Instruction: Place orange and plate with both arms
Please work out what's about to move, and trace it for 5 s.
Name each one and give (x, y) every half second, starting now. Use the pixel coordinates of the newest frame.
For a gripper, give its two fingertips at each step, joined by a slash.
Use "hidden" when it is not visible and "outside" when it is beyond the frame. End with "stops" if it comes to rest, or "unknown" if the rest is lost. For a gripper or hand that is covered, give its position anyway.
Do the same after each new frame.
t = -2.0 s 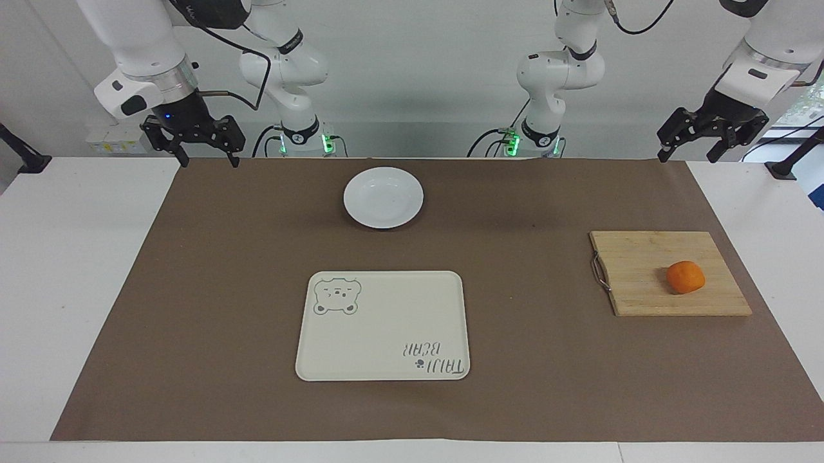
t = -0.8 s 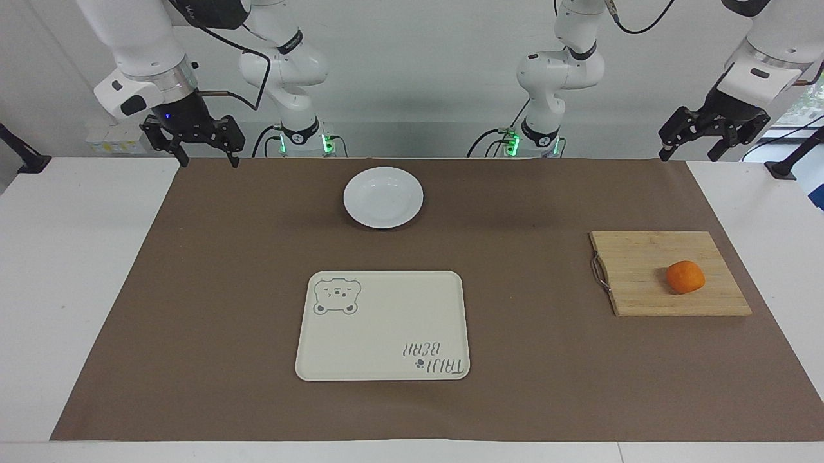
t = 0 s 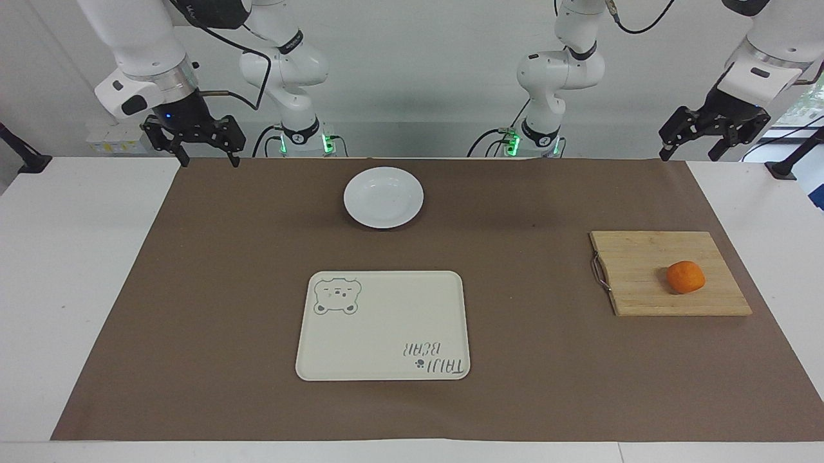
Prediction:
orange: (685, 277) (685, 277) (685, 277) (685, 277) (685, 277) (685, 277) (686, 276) (684, 273) (610, 259) (496, 232) (415, 204)
right gripper: (663, 161)/(713, 161) (670, 164)/(721, 164) (680, 174)/(732, 176) (682, 200)/(731, 203) (676, 232)/(721, 237) (672, 262)/(713, 267) (667, 275)/(706, 277) (663, 274)/(704, 274) (590, 256)/(630, 258) (478, 228)/(514, 232) (400, 201)/(431, 206)

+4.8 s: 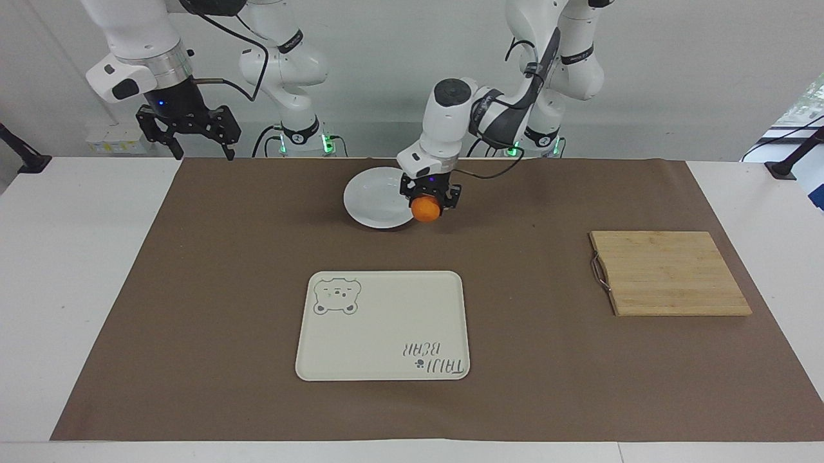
orange: (426, 208) (396, 196) (388, 193) (379, 187) (374, 182) (375, 181) (376, 181) (376, 181) (376, 181) (376, 181) (387, 186)
left gripper: (179, 158)/(230, 159) (180, 159)/(231, 160) (190, 167)/(241, 166) (228, 190)/(275, 185) (280, 215)/(319, 202) (307, 215)/(338, 199) (325, 206)/(350, 190) (336, 200)/(358, 186) (345, 194)/(360, 185) (351, 192)/(358, 187) (356, 194)/(361, 191)
right gripper: (411, 206)/(443, 210) (382, 194)/(411, 199) (372, 192)/(403, 200) (383, 187)/(418, 196) (459, 203)/(501, 209) (552, 211)/(598, 215) (615, 189)/(664, 193) (634, 176)/(685, 178) (631, 172)/(680, 176) stops

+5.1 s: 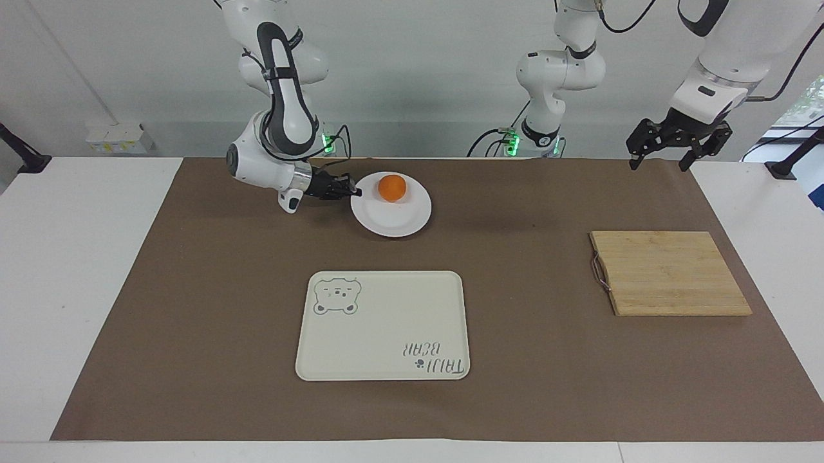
orange: (391, 188) (416, 227) (432, 241) (424, 279) (418, 307) (412, 326) (408, 329) (413, 325) (412, 314) (406, 314) (405, 314)
white plate: (391, 205) (402, 218) (412, 237) (403, 270) (397, 297) (393, 315) (389, 318) (394, 315) (394, 310) stops
left gripper: (357, 195)/(362, 193) (368, 206)/(373, 204) (373, 225)/(378, 221) (364, 252)/(369, 248) (358, 275)/(363, 271) (354, 289)/(360, 285) (351, 293)/(358, 289) (355, 293)/(361, 289) (357, 292)/(362, 288) (349, 292)/(356, 288) (315, 297)/(338, 286)

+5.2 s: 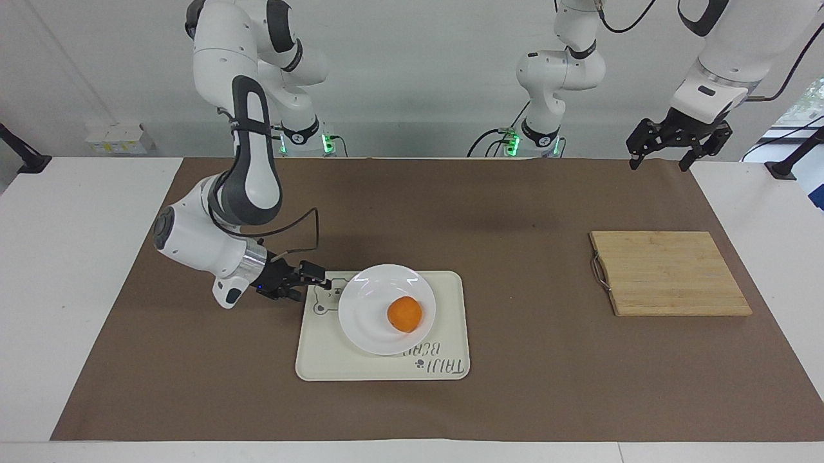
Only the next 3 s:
left gripper: (301, 300)/(331, 286) (234, 281)/(278, 278) (194, 225)/(243, 228) (183, 183)/(232, 187) (185, 165)/(234, 167) stops

